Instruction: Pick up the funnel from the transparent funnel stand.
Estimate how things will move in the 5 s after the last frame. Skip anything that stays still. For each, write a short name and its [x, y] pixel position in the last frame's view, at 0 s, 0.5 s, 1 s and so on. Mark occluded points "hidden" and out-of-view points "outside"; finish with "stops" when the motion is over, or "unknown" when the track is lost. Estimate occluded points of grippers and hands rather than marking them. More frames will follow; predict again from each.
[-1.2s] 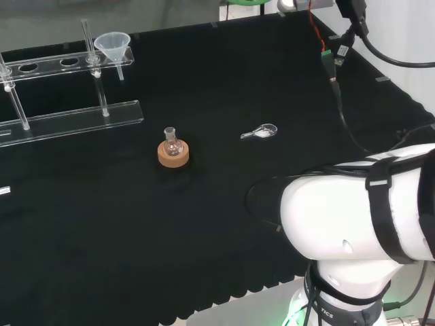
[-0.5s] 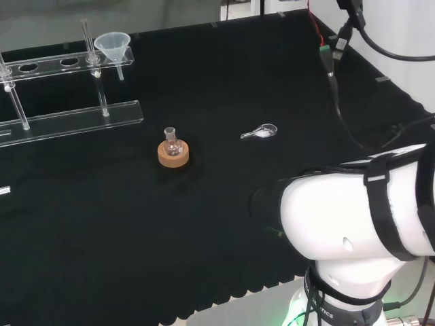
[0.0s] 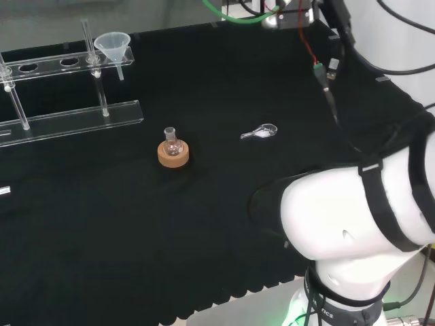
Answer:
robot's hand: outside outside outside outside outside [107, 6] [96, 16] [103, 25] [110, 28] [114, 32] [114, 31]

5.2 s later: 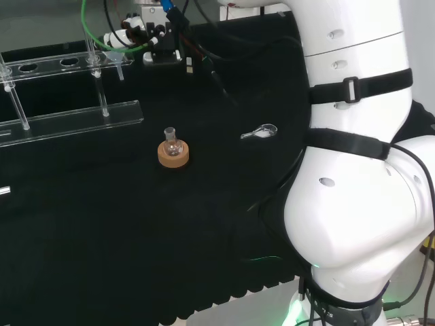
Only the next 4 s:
translucent plastic funnel: [113, 50] [112, 52] [110, 54] [109, 55] [111, 60] [111, 67] [128, 45] [144, 24] [160, 2]
robot's hand: [110, 33] [90, 41] [87, 41] [83, 40] [82, 47] [85, 57] [81, 45] [86, 2] outside

